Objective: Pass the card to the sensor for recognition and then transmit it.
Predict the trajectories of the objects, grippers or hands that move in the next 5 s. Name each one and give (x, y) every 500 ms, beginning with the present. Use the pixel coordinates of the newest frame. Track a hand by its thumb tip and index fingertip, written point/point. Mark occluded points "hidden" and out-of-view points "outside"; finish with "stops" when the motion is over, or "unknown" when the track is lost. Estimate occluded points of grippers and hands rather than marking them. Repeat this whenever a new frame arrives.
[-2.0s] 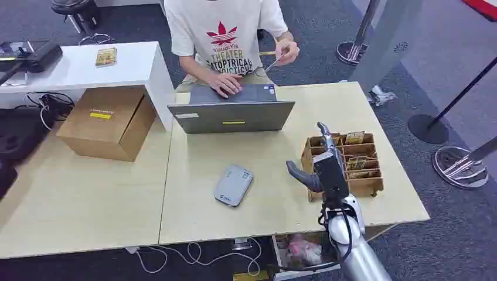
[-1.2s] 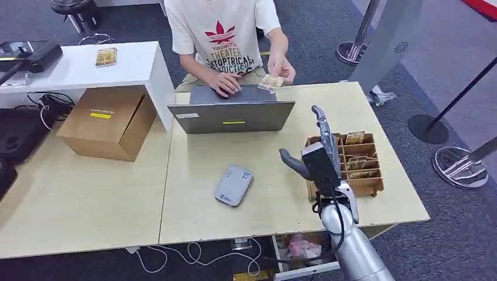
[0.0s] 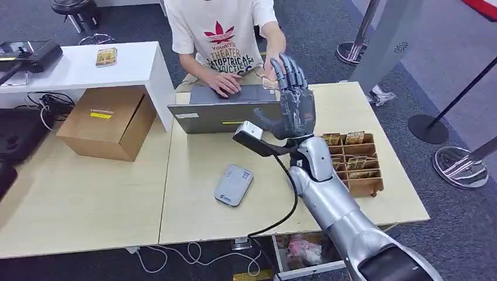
yellow printed card: (271, 83) (263, 85) (264, 93) (261, 100) (254, 96) (241, 116) (229, 151) (226, 181) (223, 185) (222, 196) (226, 202)
robot hand: (256, 110)/(273, 60) (262, 98)/(264, 75) (266, 95)/(264, 88) (265, 94)/(265, 88) (261, 89)/(262, 82) (248, 107)/(247, 99) (233, 141)/(230, 134) (228, 170)/(224, 164) (225, 172)/(221, 165) (223, 184)/(218, 175) (227, 189)/(223, 181)
human hand on the left: (241, 77)/(240, 89) (241, 77)/(240, 90) (240, 77)/(240, 90) (239, 73)/(239, 85) (231, 52)/(233, 59) (212, 9)/(214, 12) (208, 3)/(206, 0) (207, 3)/(203, 0) (189, 80)/(186, 88) (182, 89)/(178, 93) outside
human hand on the right: (269, 78)/(276, 82) (259, 78)/(267, 83) (259, 82)/(264, 90) (262, 65)/(266, 87) (279, 86)/(286, 95) (283, 96)/(291, 99) stops

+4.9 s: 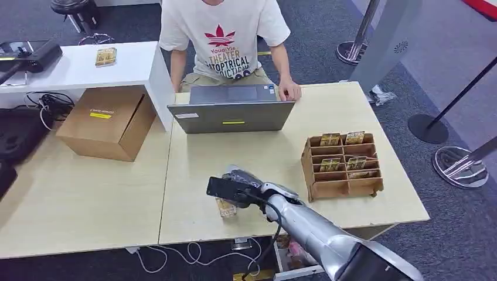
yellow printed card: (225, 203) (229, 202) (236, 196) (243, 192) (246, 191) (240, 190) (219, 173) (208, 142) (225, 103) (239, 72) (240, 71)
gray card reader: (234, 186) (233, 185) (238, 182) (246, 179) (250, 178) stops
robot hand: (226, 189)/(222, 182) (230, 189)/(227, 180) (237, 184)/(234, 175) (245, 180)/(243, 172) (248, 179)/(246, 171) (243, 178)/(241, 170) (222, 161)/(218, 154) (212, 132)/(207, 124) (230, 98)/(226, 89) (246, 71)/(242, 61) (246, 70)/(242, 61)
human hand on the right: (282, 99)/(290, 99) (281, 99)/(289, 99) (281, 99)/(289, 99) (281, 99)/(289, 99) (281, 99)/(289, 99) (281, 99)/(289, 99) (281, 99)/(289, 99) (281, 97)/(289, 97) (282, 89)/(288, 92) (279, 82)/(285, 87) (264, 76)/(269, 84)

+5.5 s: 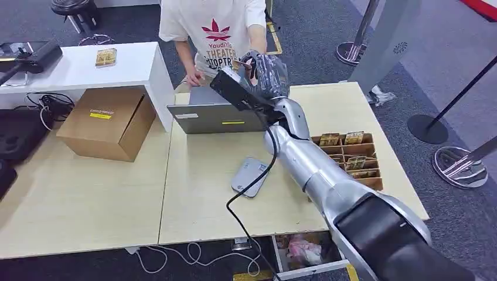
yellow printed card: (241, 71) (266, 75) (292, 78) (295, 87) (299, 95) (301, 93) (302, 92) (298, 94) stops
robot hand: (247, 70)/(242, 61) (245, 71)/(249, 47) (244, 73)/(256, 34) (265, 94)/(280, 52) (286, 115)/(304, 71) (317, 118)/(330, 75) (342, 122)/(352, 79) (343, 126)/(351, 86) (335, 132)/(340, 95) (321, 132)/(323, 99) (310, 128)/(311, 97)
human hand on the left: (203, 76)/(200, 85) (197, 82)/(193, 89) (190, 87)/(186, 92) outside outside outside outside (237, 77)/(238, 88) stops
human hand on the right: (248, 69)/(253, 82) (269, 71)/(273, 81) (290, 73)/(294, 81) (294, 82)/(296, 90) (297, 90)/(299, 100) (298, 91)/(302, 96) stops

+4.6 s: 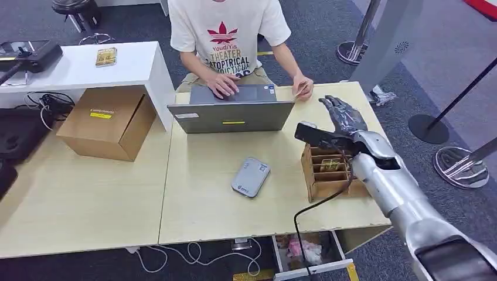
yellow printed card: hidden hidden hidden hidden hidden hidden hidden hidden hidden (347, 88) (326, 81)
robot hand: (318, 131)/(319, 99) (308, 127)/(309, 97) (310, 129)/(310, 99) (319, 131)/(319, 102) (325, 130)/(325, 103) (327, 130)/(325, 113) (330, 131)/(329, 123) (340, 132)/(340, 126) (349, 128)/(349, 122) (351, 102)/(351, 95) (330, 80)/(330, 73)

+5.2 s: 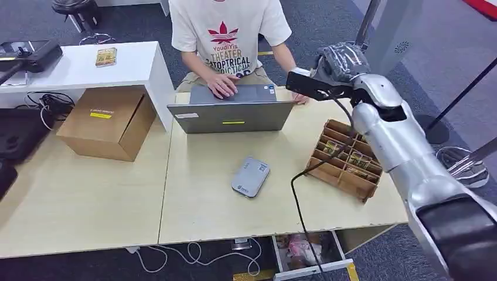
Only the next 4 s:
yellow printed card: (312, 75) (283, 78) (262, 78) (273, 69) (275, 70) hidden hidden hidden hidden
robot hand: (316, 74)/(315, 67) (288, 76)/(286, 69) (268, 77)/(265, 69) (278, 69)/(276, 63) (280, 71)/(278, 65) (276, 71)/(284, 47) (277, 76)/(297, 34) (285, 91)/(311, 42) (289, 97)/(314, 50)
human hand on the right: (295, 92)/(297, 99) outside outside (276, 61)/(284, 65) (272, 65)/(281, 68) (280, 77)/(288, 81) (288, 88)/(296, 92) (293, 91)/(304, 95) (295, 90)/(309, 91)

